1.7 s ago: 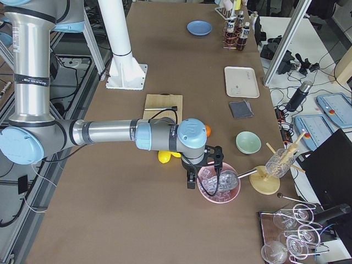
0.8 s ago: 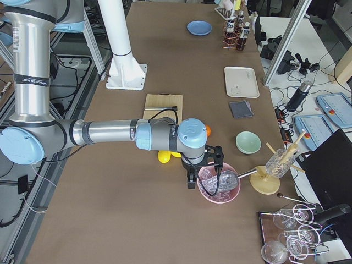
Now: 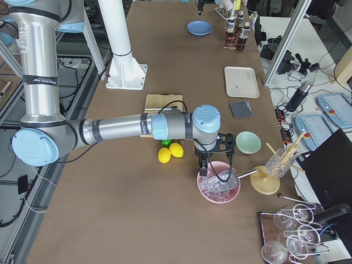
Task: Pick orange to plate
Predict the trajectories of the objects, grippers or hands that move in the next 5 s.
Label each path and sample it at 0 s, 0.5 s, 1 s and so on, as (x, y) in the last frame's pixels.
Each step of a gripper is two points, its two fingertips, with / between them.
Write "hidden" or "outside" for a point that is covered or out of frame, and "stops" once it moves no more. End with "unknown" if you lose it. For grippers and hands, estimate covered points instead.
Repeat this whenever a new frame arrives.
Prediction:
blue plate: (199, 28) (199, 28) (198, 28) (197, 28) (195, 28) (197, 27) (199, 29) (194, 46) (189, 63) (188, 71) (189, 75)
robot's left gripper: (199, 14)/(197, 18) (197, 22)/(195, 25) (195, 23)/(193, 27) (194, 25)/(192, 27) (193, 25)/(193, 26) (196, 22)/(196, 22) (195, 26)/(195, 26) (191, 41)/(191, 41) (184, 59)/(184, 59) (180, 70)/(180, 70) (182, 71)/(182, 71)
robot's right gripper: (203, 153)/(203, 173) (206, 149)/(206, 168) (208, 146)/(208, 165) (208, 146)/(208, 164) (208, 146)/(208, 164) (209, 141)/(210, 160) (212, 130)/(213, 148) (213, 117)/(213, 132) (215, 113)/(214, 127) (212, 115)/(211, 128) (209, 117)/(208, 129)

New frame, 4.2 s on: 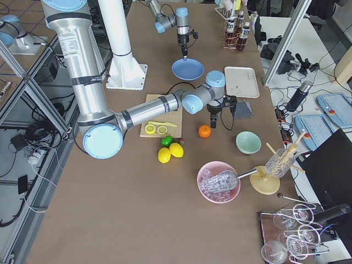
orange: (205, 131) (205, 131) (205, 131) (205, 129) (206, 124) (208, 119) (205, 104) (199, 90) (192, 80) (187, 75) (188, 77)
blue plate: (188, 69) (188, 73) (189, 76) stops
robot's left gripper: (182, 64)/(182, 64) (181, 71)/(181, 71) (183, 70)/(184, 70) (186, 64)/(188, 68) (186, 64)/(188, 67) (189, 60)/(190, 63) (196, 43)/(194, 47) (196, 24)/(194, 29) (193, 16)/(193, 21) stops
robot's right gripper: (214, 114)/(213, 127) (210, 116)/(209, 129) (208, 118)/(207, 130) (206, 123)/(206, 134) (204, 126)/(204, 137) (207, 119)/(207, 128) (206, 101)/(206, 110) (197, 82)/(197, 90) (186, 72)/(187, 79) (186, 72)/(187, 78) (187, 76)/(188, 82)

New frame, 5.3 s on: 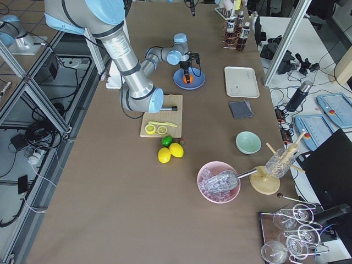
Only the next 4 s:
robot's left gripper: (192, 15)/(191, 19) (192, 15)/(192, 19) (191, 15)/(191, 19) (194, 6)/(191, 11) outside/(194, 1) stops
robot's right gripper: (187, 77)/(189, 83) (191, 69)/(192, 77) (198, 68)/(199, 77) (211, 105)/(215, 117) (203, 157)/(207, 176) (190, 180)/(191, 201) stops

